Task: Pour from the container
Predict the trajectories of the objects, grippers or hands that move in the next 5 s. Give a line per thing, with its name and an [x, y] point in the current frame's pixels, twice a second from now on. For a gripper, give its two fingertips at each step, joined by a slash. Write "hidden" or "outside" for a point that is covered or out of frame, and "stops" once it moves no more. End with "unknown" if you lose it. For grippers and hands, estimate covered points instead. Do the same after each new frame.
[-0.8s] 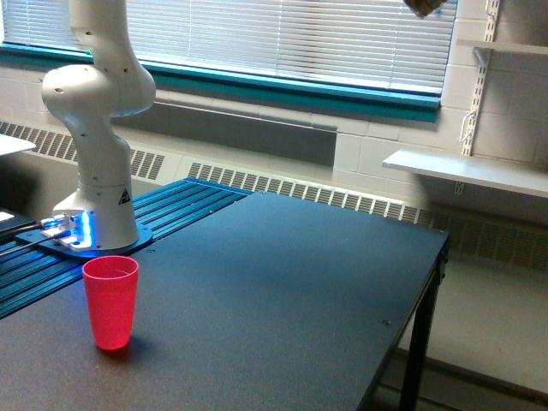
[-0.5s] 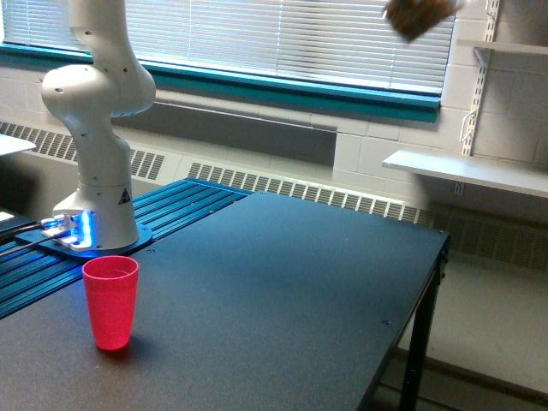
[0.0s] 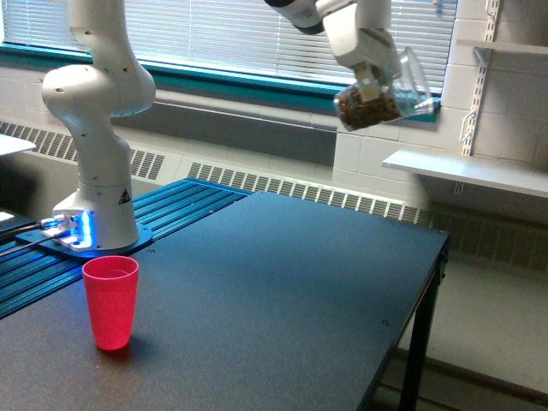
clear plastic cup: [384, 96] [316, 80] [258, 97] [200, 113] [168, 126] [134, 141] [110, 155] [100, 176] [93, 194] [100, 207] [107, 218]
brown almonds: [367, 108] [301, 92] [249, 106] [198, 121] [166, 134] [138, 148] [117, 161] [106, 179] [98, 197] [106, 209] [113, 219]
gripper: [377, 101]/[379, 101] [309, 86]/[312, 87] [241, 107]/[244, 108] [192, 122]/[197, 123] [165, 135]/[170, 136] [139, 144]/[144, 145] [113, 160]/[119, 160] [101, 183]/[106, 184] [100, 194]/[106, 194] [107, 206]/[112, 206] [115, 211]/[120, 212]

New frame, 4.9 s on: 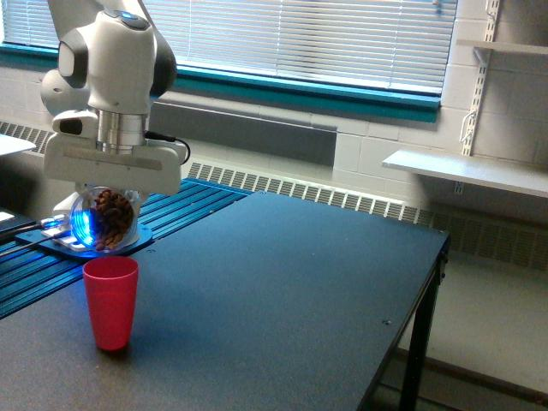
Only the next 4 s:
clear plastic cup: [106, 218] [110, 220] [113, 221] [115, 220] stops
brown almonds: [112, 218] [116, 221] [119, 225] [119, 236] [118, 257] [117, 278] [114, 313] [112, 329] [112, 332]
gripper: [113, 211]/[118, 211] [119, 212]/[124, 213] [121, 212]/[126, 213] [125, 214]/[130, 215] [128, 213]/[133, 214] [128, 210]/[132, 211] stops

